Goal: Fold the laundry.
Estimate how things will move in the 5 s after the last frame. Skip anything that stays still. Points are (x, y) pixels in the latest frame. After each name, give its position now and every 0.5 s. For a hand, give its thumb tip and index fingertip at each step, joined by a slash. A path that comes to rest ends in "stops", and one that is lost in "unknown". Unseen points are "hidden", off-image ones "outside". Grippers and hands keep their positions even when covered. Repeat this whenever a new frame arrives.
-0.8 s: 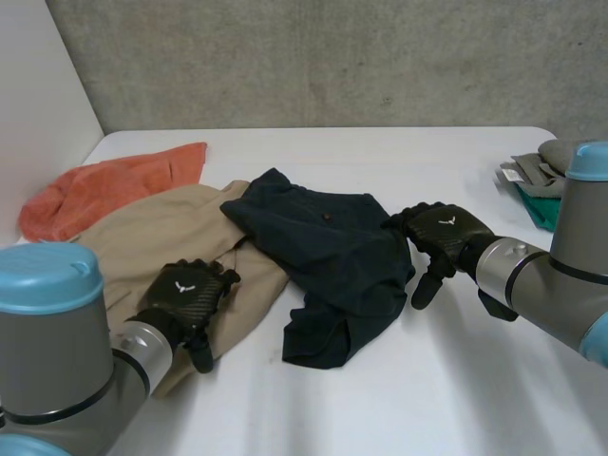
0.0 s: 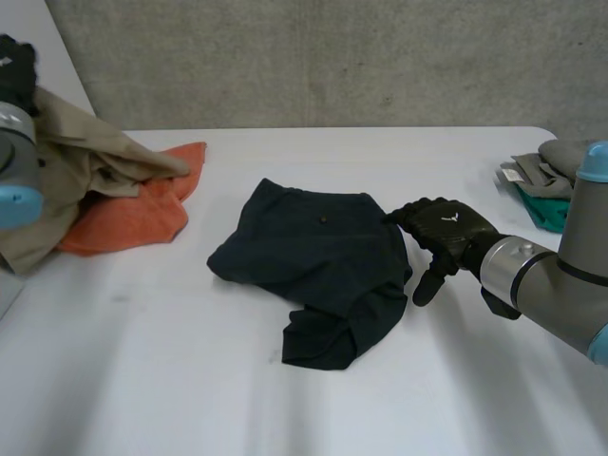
dark navy shorts: (321, 261) (321, 261) (322, 263) (298, 243) (286, 255) (346, 257) (382, 296) (391, 298) (391, 298) (380, 258) (313, 66)
tan trousers: (62, 166) (67, 184) (68, 190) stops
left black-gloved robot hand: (33, 110)/(33, 84) (192, 258)/(216, 185) (281, 300)/(307, 238) (262, 209)/(278, 178) (241, 218)/(259, 191) (236, 187)/(250, 162) (232, 283)/(254, 233) (228, 259)/(254, 173) (252, 298)/(279, 239) (258, 201)/(271, 176) (190, 46)/(199, 19)
right black-gloved robot hand: (419, 301)/(383, 219) (441, 279)/(393, 206) (413, 249)/(379, 211) (409, 237)/(386, 211) (402, 231)/(350, 181) (431, 198)/(404, 167) (480, 377)/(437, 315) (487, 230)/(425, 149) (422, 237)/(386, 199) (421, 182)/(408, 162) (485, 24)/(473, 5)

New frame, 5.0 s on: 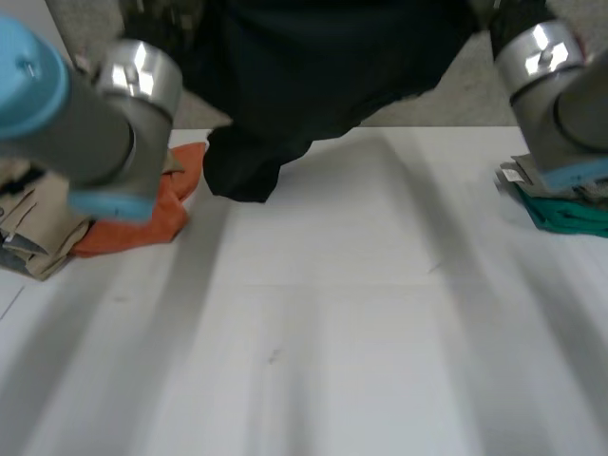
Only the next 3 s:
dark navy shorts: (313, 66) (313, 127) (313, 187) (316, 242) (326, 276) (313, 91) (284, 157)
left black-gloved robot hand: (190, 46)/(199, 19) (200, 140)/(209, 113) (210, 234)/(219, 208) (219, 307)/(227, 281) (219, 298)/(234, 271) outside (235, 211)/(251, 171)
right black-gloved robot hand: (485, 24)/(473, 5) (465, 115)/(452, 95) (445, 207)/(430, 186) (432, 285)/(415, 263) (444, 310)/(423, 285) outside (415, 237)/(393, 174)

